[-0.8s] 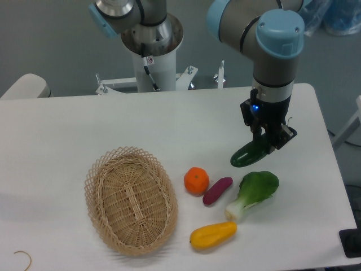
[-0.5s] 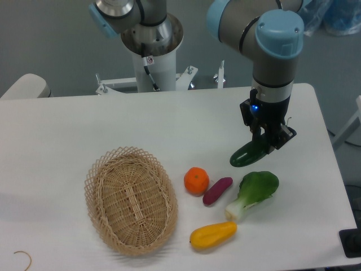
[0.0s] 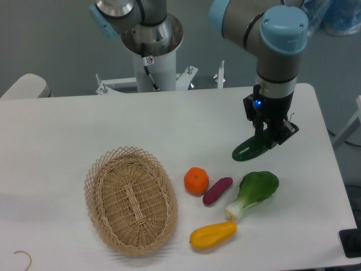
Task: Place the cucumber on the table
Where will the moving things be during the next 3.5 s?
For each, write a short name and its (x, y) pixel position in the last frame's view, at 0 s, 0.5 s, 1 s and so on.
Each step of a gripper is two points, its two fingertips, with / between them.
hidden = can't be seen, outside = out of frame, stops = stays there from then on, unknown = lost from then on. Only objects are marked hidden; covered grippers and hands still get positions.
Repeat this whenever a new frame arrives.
dark green cucumber: (254, 147) (263, 131) (259, 139) (254, 148) (250, 156) stops
gripper: (269, 145)/(261, 139) (278, 131)/(272, 124) (284, 134)/(279, 128) (273, 154)/(267, 147) (262, 156)/(257, 149) (271, 163)/(254, 141) (274, 177)/(250, 156) (278, 197)/(250, 175)

